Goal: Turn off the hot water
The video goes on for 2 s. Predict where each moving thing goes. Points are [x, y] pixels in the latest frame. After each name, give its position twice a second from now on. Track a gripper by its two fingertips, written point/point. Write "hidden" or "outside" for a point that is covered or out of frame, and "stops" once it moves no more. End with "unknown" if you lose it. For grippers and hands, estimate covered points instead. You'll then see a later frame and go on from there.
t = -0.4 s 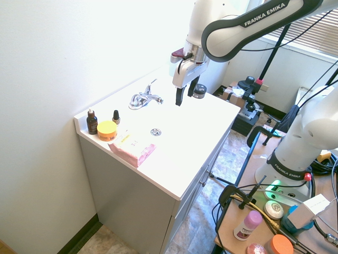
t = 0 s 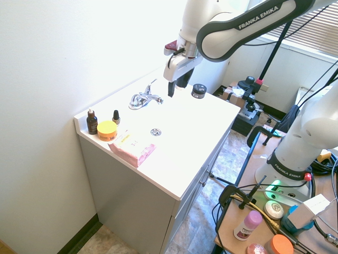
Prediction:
robot gripper: [171, 97]/[183, 87] [151, 88]/[166, 76] [147, 95]/[161, 82] [143, 100]/[157, 88] [132, 104]/[146, 92]

